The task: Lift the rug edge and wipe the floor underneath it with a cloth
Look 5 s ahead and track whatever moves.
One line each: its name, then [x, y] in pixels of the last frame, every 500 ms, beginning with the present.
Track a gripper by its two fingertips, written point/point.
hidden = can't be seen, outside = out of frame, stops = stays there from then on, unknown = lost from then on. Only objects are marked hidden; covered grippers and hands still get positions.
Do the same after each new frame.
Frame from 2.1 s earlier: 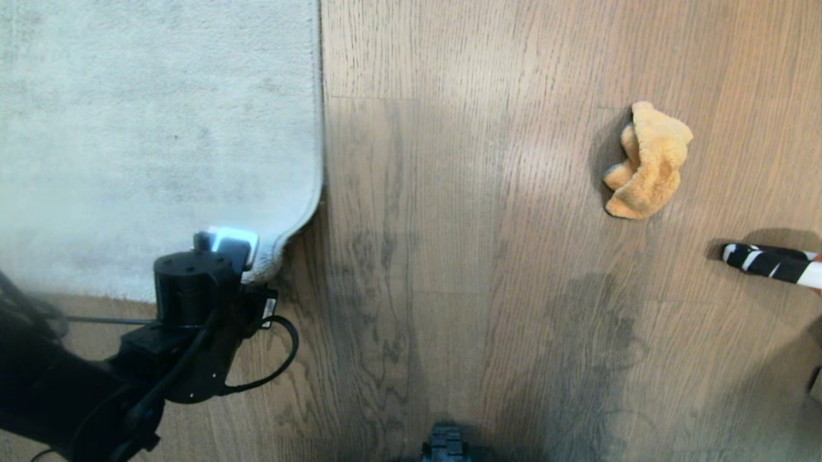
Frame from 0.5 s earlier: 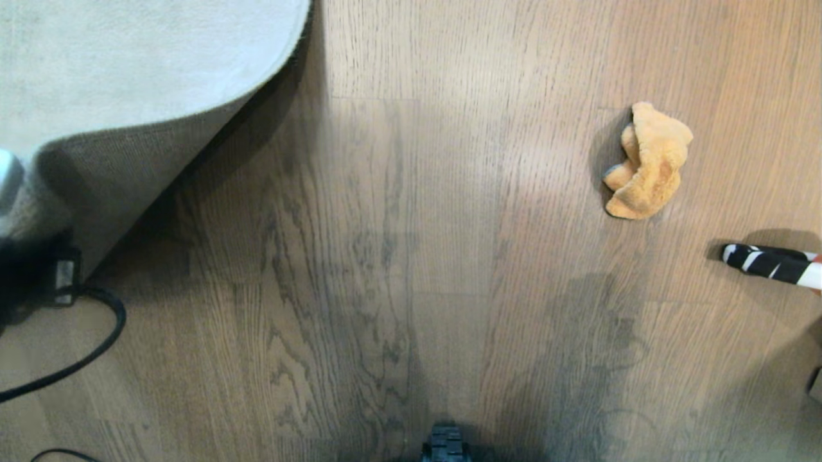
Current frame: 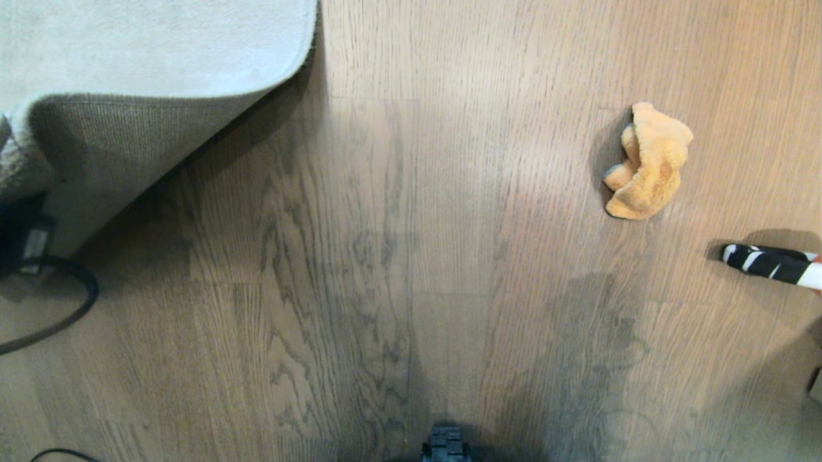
light grey rug: [128, 98] [126, 95] [124, 86] [120, 78] stops
robot's left gripper: outside/[54, 201] outside/[33, 174] outside outside outside outside outside outside outside outside outside

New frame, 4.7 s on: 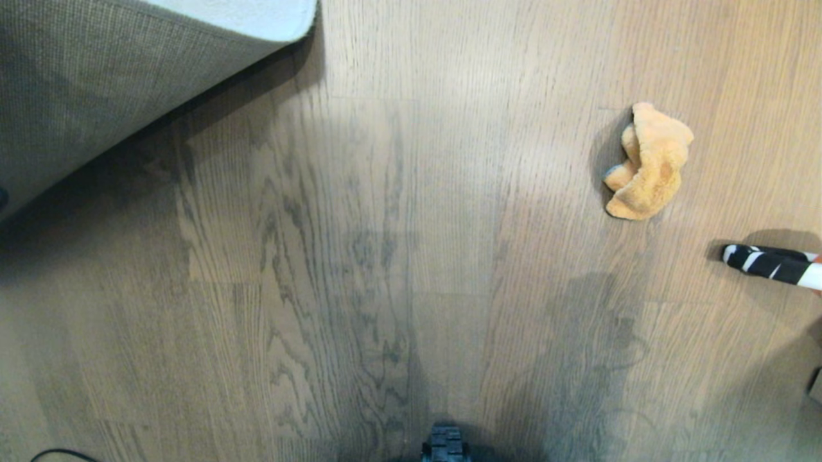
light grey rug: [121, 78] [122, 79] [119, 93] [116, 107] [113, 121] stops
orange cloth: [650, 163] [650, 163] [681, 164] [715, 166] [749, 167] [756, 169] stops
robot's right gripper: outside outside outside outside outside outside outside outside outside outside [730, 321]/[769, 313]

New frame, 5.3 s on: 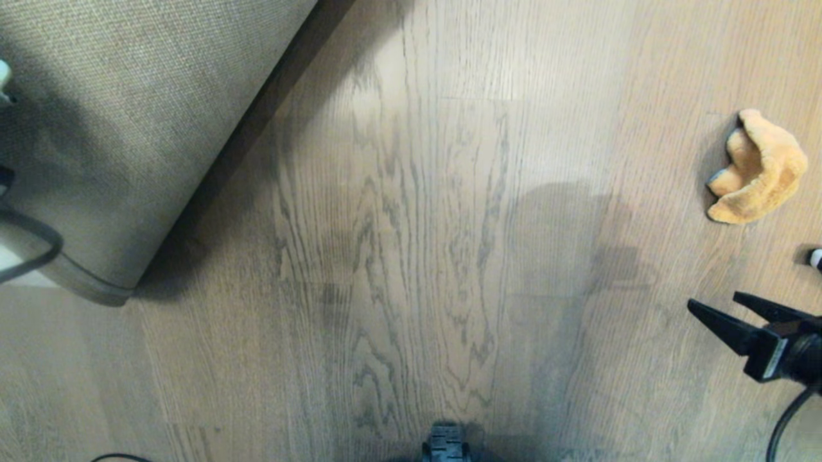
robot's left gripper: outside outside outside outside outside outside outside outside/[2, 159] outside/[5, 160] stops
robot's right gripper: [695, 301]/[743, 295] [671, 241]/[729, 236] [697, 219]/[769, 214] [700, 188]/[773, 183] [728, 190]/[808, 187] [752, 200]/outside [763, 181]/outside [755, 186]/outside [750, 172]/outside [768, 168]/[814, 165] [787, 169]/[793, 168]

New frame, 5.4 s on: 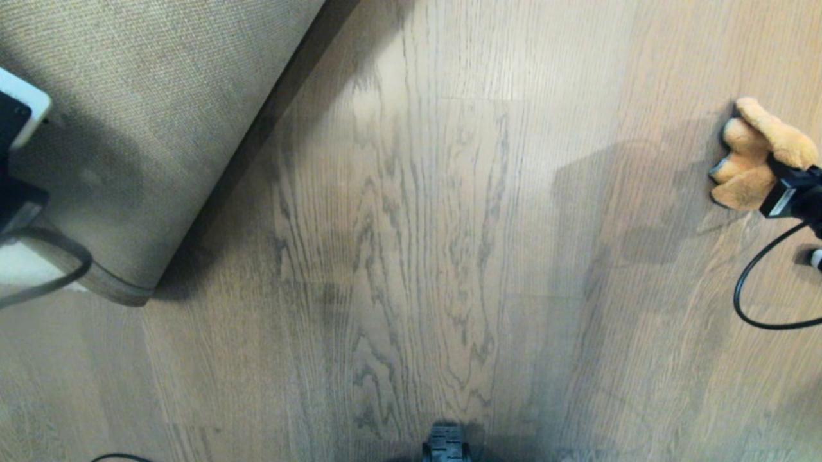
orange cloth: [762, 155] [699, 175] [636, 194] [548, 216] [413, 248] [341, 271] [335, 271] [328, 272] [317, 263] [328, 259] [339, 253]
robot's left gripper: outside/[6, 161] outside/[7, 161] outside/[7, 164] outside outside outside outside outside outside outside outside
robot's right gripper: [789, 156]/[795, 156] [749, 179]/[754, 178] [677, 196]/[681, 196] [555, 223]/[558, 221] [416, 267]/[420, 264] [348, 289]/[353, 285] [337, 283]/[341, 281] [325, 289]/[329, 286] [313, 278]/[318, 276] [326, 274]/[330, 272] [338, 275]/[341, 273]

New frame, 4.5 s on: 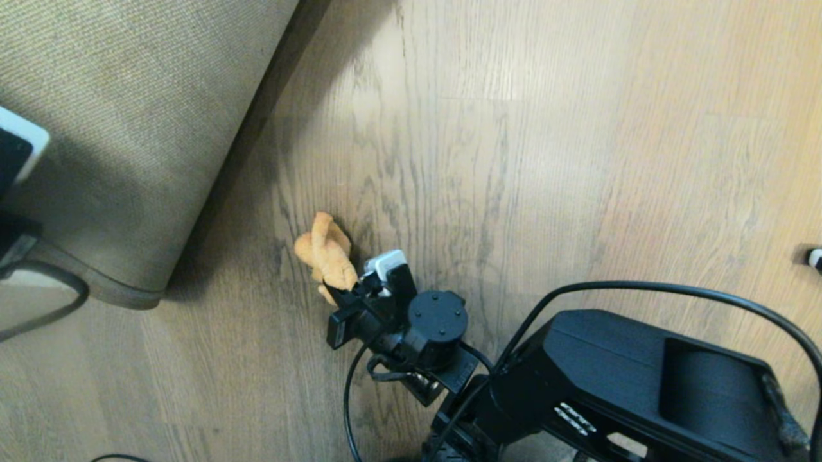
orange cloth: [329, 259] [340, 253] [351, 246] [362, 237] [384, 216] [401, 203] [367, 224] [325, 262] [290, 299] [304, 283] [348, 253]
robot's left gripper: outside outside outside/[0, 206] outside/[2, 205] outside/[2, 205] outside/[4, 206] outside/[3, 206] outside/[4, 206] outside/[7, 210] outside/[8, 214] outside/[12, 214]
robot's right gripper: [327, 274]/[331, 272] [338, 275]/[342, 273] [356, 258]/[360, 257] [371, 234]/[375, 233] [398, 211]/[401, 210] [420, 196]/[423, 196] [367, 232]/[371, 231] [310, 283]/[315, 280] [285, 325]/[290, 322] [297, 305]/[301, 302] [358, 248]/[362, 247]

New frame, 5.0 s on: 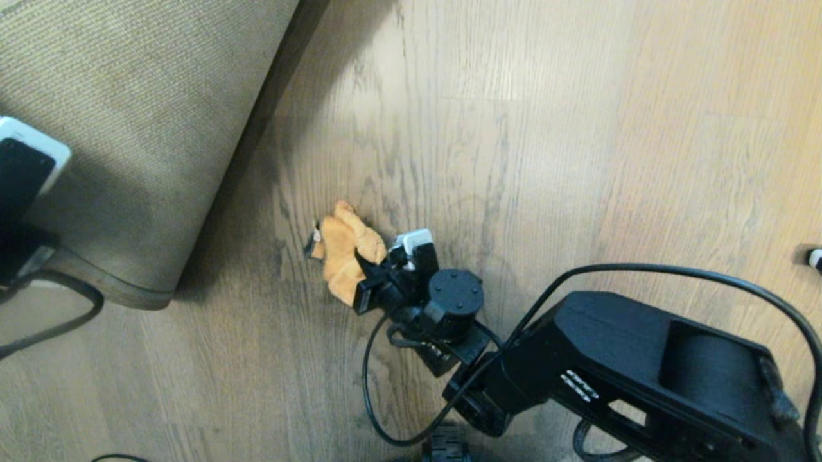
orange cloth: [348, 253] [385, 211] [405, 188] [399, 205] [363, 239] [321, 293] [341, 301] [368, 287] [385, 261] [409, 225] [385, 231]
robot's left gripper: outside/[12, 214] outside/[15, 214] outside/[17, 214] outside/[16, 214] outside/[17, 214] outside/[17, 214] outside/[18, 215] outside/[23, 219] outside/[27, 220] stops
robot's right gripper: [358, 248]/[362, 247] [413, 199]/[416, 199] [439, 181]/[443, 181] [416, 206]/[419, 205] [354, 255]/[358, 253] [302, 325]/[307, 322] [331, 327]/[335, 324] [356, 303]/[360, 301] [396, 249]/[399, 248] [445, 202]/[448, 202] [376, 240]/[380, 239]

